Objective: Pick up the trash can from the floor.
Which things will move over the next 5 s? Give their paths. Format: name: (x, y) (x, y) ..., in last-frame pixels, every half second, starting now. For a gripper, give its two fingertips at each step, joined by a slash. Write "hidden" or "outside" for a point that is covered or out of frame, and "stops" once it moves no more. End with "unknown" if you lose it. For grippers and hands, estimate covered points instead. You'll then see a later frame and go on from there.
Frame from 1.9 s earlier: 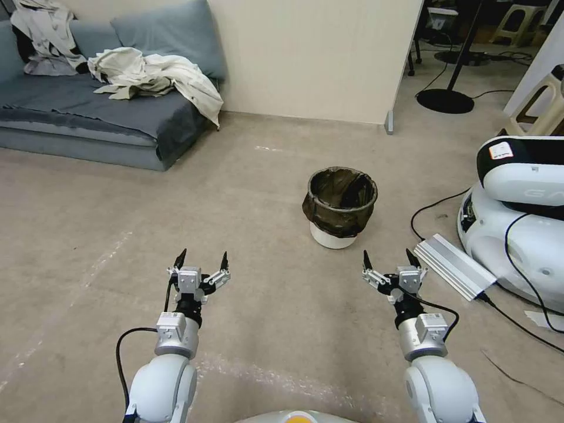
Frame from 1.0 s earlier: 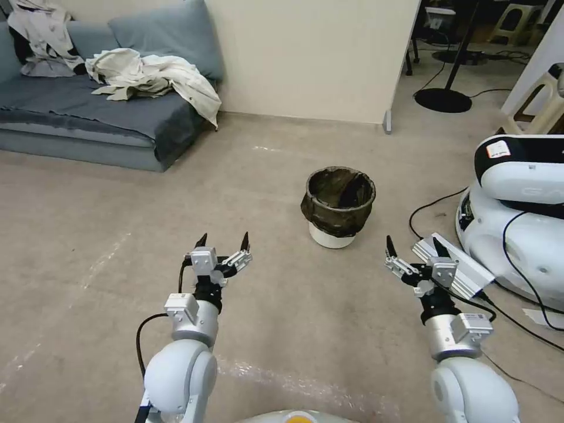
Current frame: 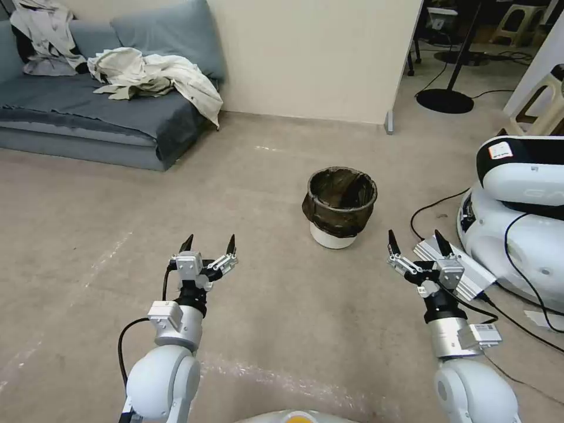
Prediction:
white trash can with black liner: (339, 207) (324, 206) (309, 205) (304, 209) (304, 218) (305, 226) (307, 242) (308, 262) (309, 272) stops
robot's left gripper: (194, 236)/(235, 235) (196, 236)/(237, 236) (195, 237)/(236, 236) (194, 235)/(234, 234) (197, 234)/(237, 233) (197, 235)/(237, 233) (198, 235)/(238, 234) (199, 236)/(238, 235) (201, 234)/(241, 233) (213, 228)/(251, 227) (229, 234)/(265, 234)

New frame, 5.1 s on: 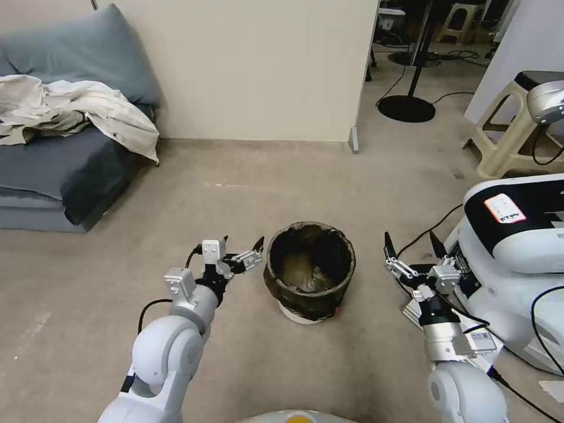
robot's left gripper: (229, 237)/(265, 237) (232, 251)/(267, 252) (245, 256)/(279, 257) (249, 255)/(282, 255) (255, 258)/(287, 258) (259, 258)/(291, 258) (259, 257)/(290, 256) (258, 258)/(289, 257) (257, 263)/(285, 262) (264, 264)/(275, 264) (267, 267)/(269, 267)

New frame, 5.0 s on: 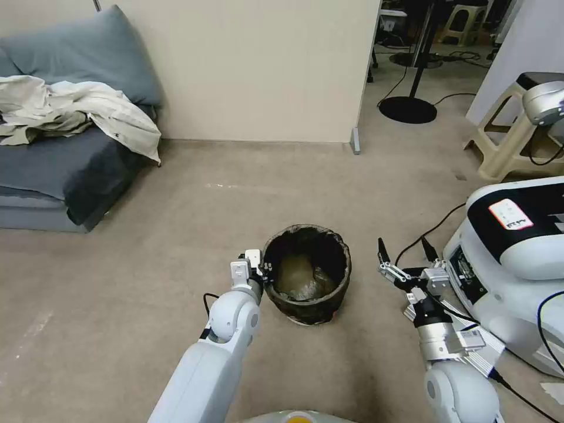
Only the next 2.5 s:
white trash can with black liner: (306, 274) (299, 273) (295, 262) (293, 260) stops
robot's left gripper: (267, 267)/(269, 267) (260, 260)/(261, 260) (254, 248)/(255, 248) (251, 247)/(252, 246) stops

